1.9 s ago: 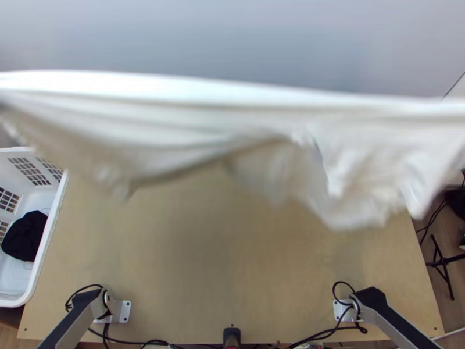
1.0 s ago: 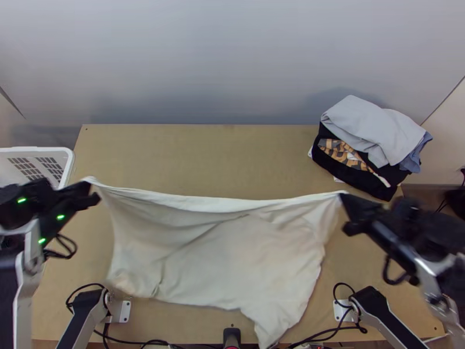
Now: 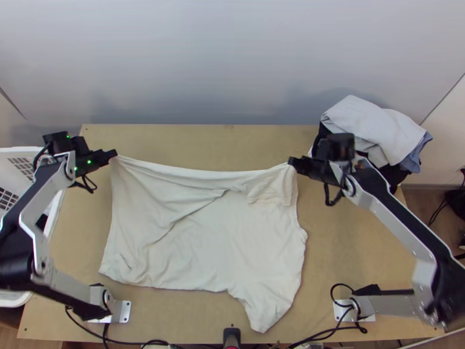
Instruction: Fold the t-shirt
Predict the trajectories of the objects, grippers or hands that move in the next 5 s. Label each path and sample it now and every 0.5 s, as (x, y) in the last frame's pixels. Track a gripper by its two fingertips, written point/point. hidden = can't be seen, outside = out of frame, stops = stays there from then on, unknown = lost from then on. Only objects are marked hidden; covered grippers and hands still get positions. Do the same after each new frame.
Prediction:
white t-shirt: (208, 233) (206, 228) (207, 221) (211, 216) (211, 221) (212, 227) stops
robot's left gripper: (109, 156)/(109, 156) (115, 156)/(115, 156) (122, 154)/(122, 154) (127, 162)/(127, 162) (122, 169)/(122, 169) (121, 184)/(121, 184) (114, 197)/(131, 191) (99, 195)/(121, 190) (93, 203)/(116, 200) (87, 220)/(111, 221) (90, 245)/(111, 255)
robot's right gripper: (292, 163)/(292, 163) (289, 158)/(289, 158) (297, 144)/(297, 144) (302, 146)/(302, 146) (307, 168)/(307, 168) (315, 189)/(315, 189) (303, 203)/(326, 210) (296, 241)/(324, 247) (285, 275)/(304, 275) (283, 278)/(292, 277) (286, 275)/(286, 275)

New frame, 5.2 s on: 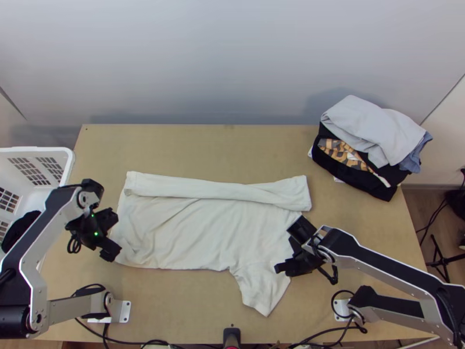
white t-shirt: (212, 229) (212, 229) (212, 229) (212, 229) (214, 229) (215, 228) (216, 225) (214, 217) (214, 205) (211, 198) (211, 193)
robot's left gripper: (93, 250)/(113, 263) (98, 239)/(115, 252) (107, 245)/(119, 253) (115, 248)/(119, 251) (115, 250)/(115, 250) (110, 249)/(110, 249) (104, 244)/(104, 244) (104, 217)/(104, 217) (113, 186)/(113, 186) (122, 171)/(122, 171) (113, 175)/(113, 175)
robot's right gripper: (286, 275)/(286, 275) (286, 274)/(286, 274) (286, 275)/(287, 274) (286, 275)/(286, 275) (291, 275)/(291, 275) (303, 266)/(304, 266) (306, 260)/(306, 260) (304, 242)/(304, 242) (303, 203)/(303, 203) (300, 180)/(300, 180) (304, 179)/(304, 179)

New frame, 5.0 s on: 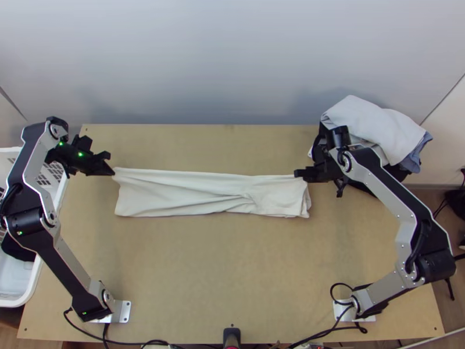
white t-shirt: (211, 193) (210, 195) (210, 197) (210, 197) (212, 197) (212, 196) (213, 195) (218, 194) stops
robot's left gripper: (113, 175)/(113, 175) (101, 185)/(115, 180) (110, 198)/(122, 194) (128, 197)/(137, 195) (123, 190)/(123, 190) (103, 172)/(103, 172) (187, 168)/(187, 168) (229, 182)/(229, 182) (242, 177)/(260, 184) (215, 151)/(233, 154) (190, 146)/(209, 148)
robot's right gripper: (304, 179)/(304, 179) (306, 175)/(331, 176) (309, 183)/(332, 192) (318, 171)/(332, 187) (320, 174)/(332, 190) (317, 181)/(330, 195) (316, 180)/(329, 193) (317, 175)/(330, 188) (298, 188)/(316, 198) (259, 195)/(284, 193) (242, 197)/(267, 189)

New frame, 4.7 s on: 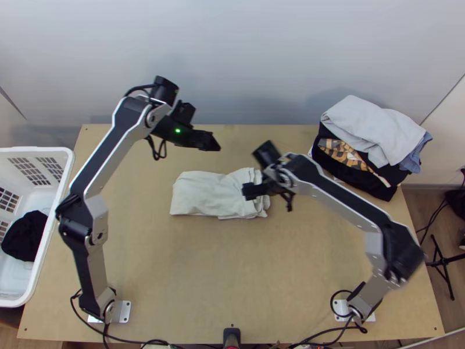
white t-shirt: (220, 194) (220, 194) (220, 194) (221, 194) (221, 194) (214, 194) (218, 187) (263, 156) (317, 119) (361, 93) (373, 110)
robot's left gripper: (202, 147)/(220, 150) (185, 145)/(204, 147) (181, 143)/(200, 145) (172, 141)/(191, 142) (170, 141)/(188, 142) (162, 144)/(181, 145) (157, 146)/(176, 146) (151, 144)/(170, 144) stops
robot's right gripper: (249, 194)/(275, 189) (247, 197)/(272, 189) (241, 192)/(265, 192) (248, 182)/(270, 186) (246, 188)/(267, 193) (228, 189)/(244, 198) (236, 184)/(238, 185) (281, 103)/(282, 104) (356, 54)/(356, 56) (385, 70)/(385, 72) (402, 100)/(403, 102)

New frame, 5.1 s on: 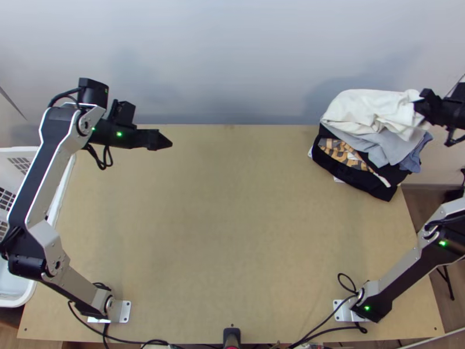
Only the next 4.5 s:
white t-shirt: (376, 113) (384, 127) (382, 127) (381, 131) (380, 134) stops
robot's left gripper: (154, 145)/(172, 146) (159, 146)/(177, 147) (151, 140)/(169, 139) (139, 136)/(158, 133) (136, 137)/(155, 133) (116, 135)/(137, 131) (60, 121)/(86, 116) outside/(31, 143) (45, 184)/(78, 179) (76, 200)/(106, 200)
robot's right gripper: (408, 104)/(409, 105) (427, 113)/(452, 127) (405, 94)/(440, 98) (379, 136)/(406, 142) (398, 111)/(431, 118) (362, 103)/(391, 104) (382, 78)/(417, 83) (424, 129)/outside (378, 193)/(417, 194) (336, 206)/(368, 203)

